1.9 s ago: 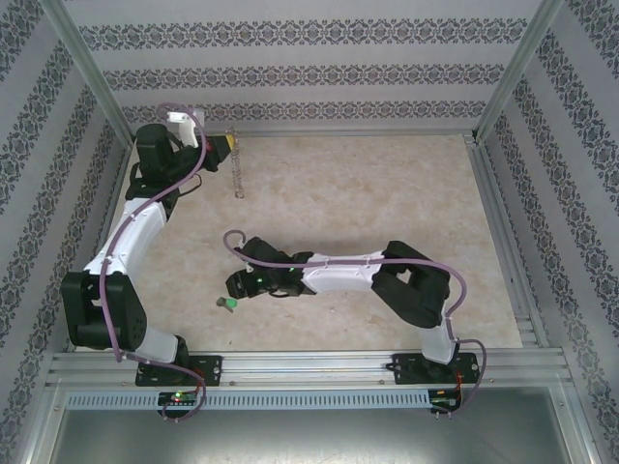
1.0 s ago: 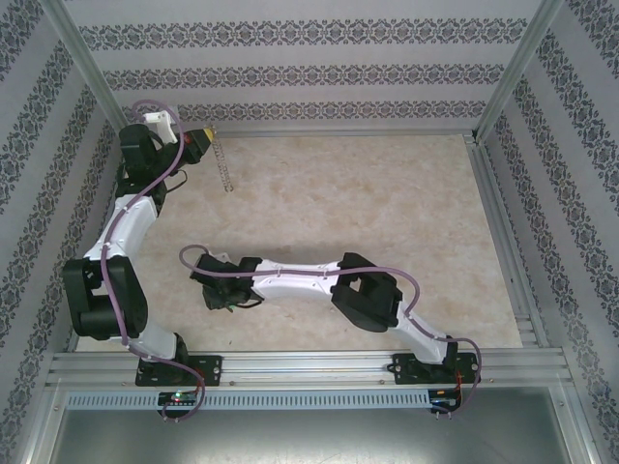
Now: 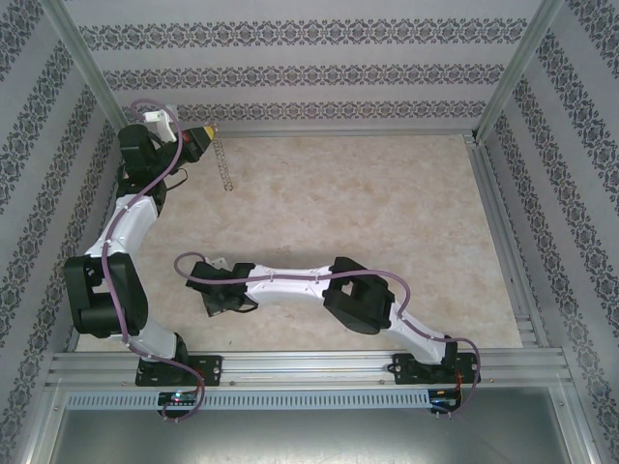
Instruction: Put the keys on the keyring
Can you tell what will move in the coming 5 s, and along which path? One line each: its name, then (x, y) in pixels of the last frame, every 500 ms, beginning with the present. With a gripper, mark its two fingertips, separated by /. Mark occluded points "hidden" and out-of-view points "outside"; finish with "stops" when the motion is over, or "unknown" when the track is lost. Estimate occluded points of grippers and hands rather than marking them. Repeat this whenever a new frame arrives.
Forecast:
large metal keyring with small rings: (221, 158) (225, 160) (254, 164) (287, 186) (290, 206) (288, 206) (285, 205) (284, 206) (284, 207) (284, 208) (286, 212)
key with green tag: hidden hidden (304, 263) (328, 258) (329, 261) (329, 258) (329, 259) (329, 259) (329, 259) (329, 259) hidden
robot's left gripper: (210, 130)/(211, 130) (213, 131)/(213, 131) (246, 138)/(246, 138) (285, 162)/(285, 162) (291, 183)/(291, 183) (288, 184)/(288, 184) (284, 183)/(284, 183) (282, 190)/(283, 190) (282, 189)/(283, 189) (283, 189)/(283, 189) (286, 193)/(286, 193)
robot's right gripper: (221, 299)/(221, 298) (259, 278)/(260, 277) (307, 252)/(308, 252) (333, 245)/(334, 245) (338, 248)/(338, 248) (333, 238)/(345, 241) (328, 244)/(342, 249) (330, 245)/(341, 249) (331, 246)/(339, 249) (332, 249)/(335, 249) (338, 230)/(338, 230)

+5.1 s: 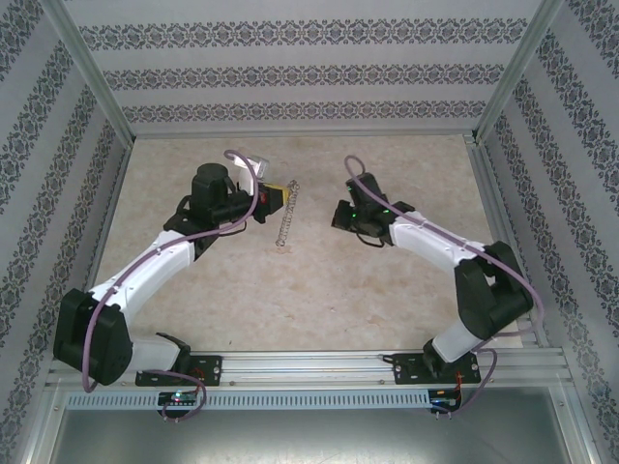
large metal keyring with small rings: (287, 214) (293, 210) (311, 218) (316, 224) (320, 229) (321, 231) (323, 229) (324, 227) (326, 225) (327, 229) (327, 232)
key with green tag: hidden (349, 192) (349, 195) (337, 206) (327, 215) (326, 218) (330, 218) (335, 218) (339, 218) stops
robot's left gripper: (288, 193)/(288, 193) (296, 193)/(296, 194) (311, 199)/(312, 199) (319, 205)/(319, 206) (323, 209)/(323, 210) (324, 210)/(324, 211) (325, 207)/(325, 208) (328, 205)/(329, 205) (330, 204)/(330, 204) (330, 208)/(330, 209) (328, 210)/(328, 210)
robot's right gripper: (339, 218)/(340, 218) (353, 181)/(353, 181) (348, 183)/(349, 183) (337, 199)/(338, 198) (328, 204)/(328, 203) (325, 204)/(326, 204) (328, 201)/(328, 200) (335, 207)/(335, 207) (341, 207)/(341, 206) (346, 207)/(346, 207) (340, 210)/(340, 209)

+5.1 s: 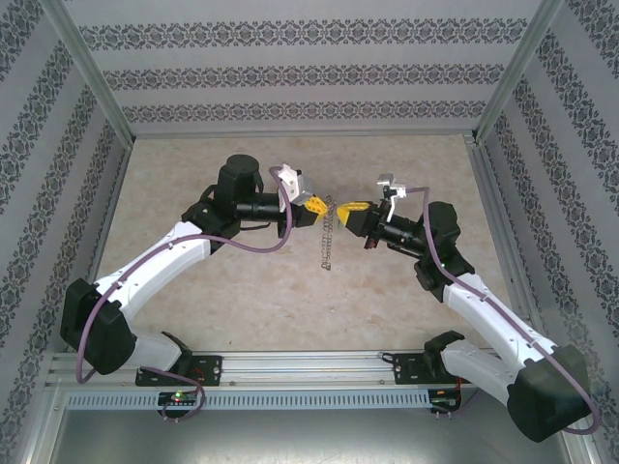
large metal keyring with small rings: (327, 233) (327, 233) (327, 235) (326, 237) (329, 239) (334, 243) (336, 244) (335, 247) (334, 250) stops
robot's left gripper: (327, 211)/(327, 211) (327, 211)/(327, 211) (327, 212)/(327, 212) (325, 216)/(325, 217) (326, 215)/(326, 215) (328, 210)/(328, 210) (325, 215)/(325, 215) (324, 221)/(327, 228) (327, 231)/(331, 238) (328, 236)/(333, 243) (332, 235)/(337, 242)
robot's right gripper: (338, 210)/(338, 210) (330, 207)/(330, 206) (327, 207)/(328, 206) (326, 211)/(326, 211) (333, 212)/(334, 211) (337, 217)/(338, 216) (335, 220)/(336, 219) (334, 223)/(334, 223) stops

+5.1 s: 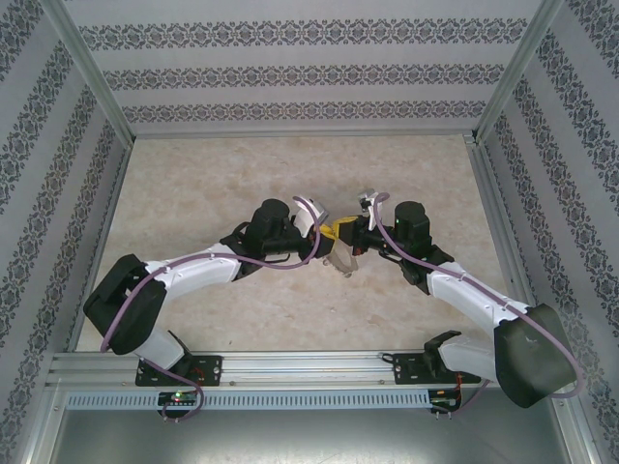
robot's left gripper: (332, 234)/(337, 240) (335, 233)/(337, 236) (336, 234)/(336, 234) (337, 235)/(337, 235) (338, 236)/(338, 236) (337, 236)/(337, 236) (336, 234)/(336, 234) (334, 235)/(334, 235) (328, 225)/(328, 226) stops
robot's right gripper: (334, 224)/(334, 224) (334, 224)/(335, 224) (336, 223)/(337, 223) (338, 225)/(344, 222) (343, 227)/(354, 221) (343, 231)/(345, 230) (342, 232)/(349, 228) (352, 229)/(361, 224) (344, 225)/(352, 220) (337, 220)/(340, 217) (336, 222)/(341, 218)

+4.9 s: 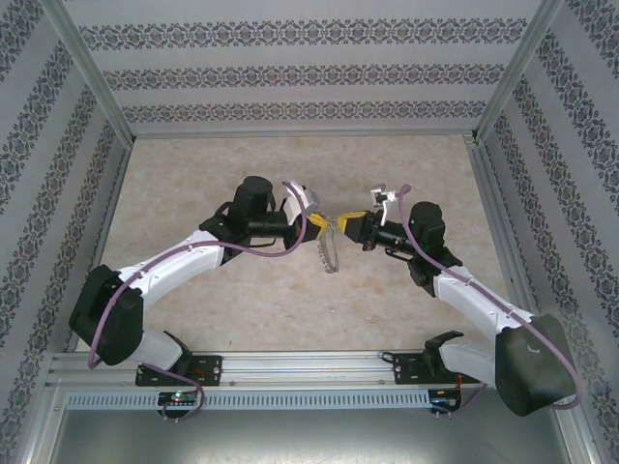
large metal keyring with small rings: (328, 245) (327, 245) (327, 246) (324, 246) (324, 241) (328, 242) (327, 247) (319, 245) (324, 239) (323, 228) (324, 236)
robot's left gripper: (326, 226)/(326, 226) (326, 226)/(326, 226) (325, 225)/(325, 225) (324, 224)/(324, 225) (324, 224)/(324, 224) (326, 223)/(326, 223) (327, 224)/(327, 224) (325, 223)/(325, 224) (304, 195)/(309, 206) (311, 191)/(315, 204) (315, 199)/(317, 209)
robot's right gripper: (338, 220)/(339, 219) (336, 222)/(340, 218) (335, 224)/(335, 224) (330, 228)/(330, 228) (342, 223)/(346, 217) (333, 230)/(336, 225) (331, 225)/(334, 220) (329, 223)/(329, 223) (334, 218)/(334, 218) (333, 209)/(333, 208) (334, 216)/(334, 215)

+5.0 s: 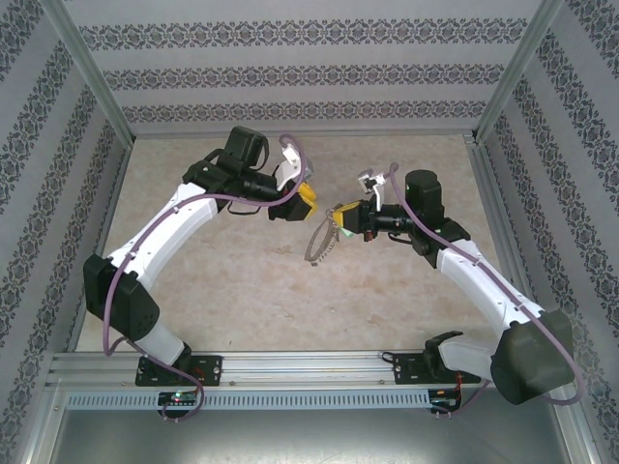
large metal keyring with small rings: (324, 236) (324, 241) (323, 245) (323, 246) (325, 248) (324, 247) (327, 256) (330, 246) stops
key with green tag: (343, 233) (343, 239) (342, 242) (342, 243) (342, 243) (342, 244) (333, 243) (336, 237) stops
robot's left gripper: (314, 199)/(317, 210) (320, 214)/(321, 222) (324, 219)/(325, 226) (327, 226)/(327, 226) (327, 226)/(327, 228) (328, 228)/(328, 228) (328, 236)/(328, 236) (329, 226)/(329, 226) stops
robot's right gripper: (334, 216)/(334, 215) (331, 224)/(331, 224) (330, 227)/(330, 226) (330, 227)/(331, 227) (330, 227)/(331, 227) (331, 228)/(331, 228) (336, 221)/(343, 215) (335, 235)/(343, 228) (334, 231)/(339, 227) stops

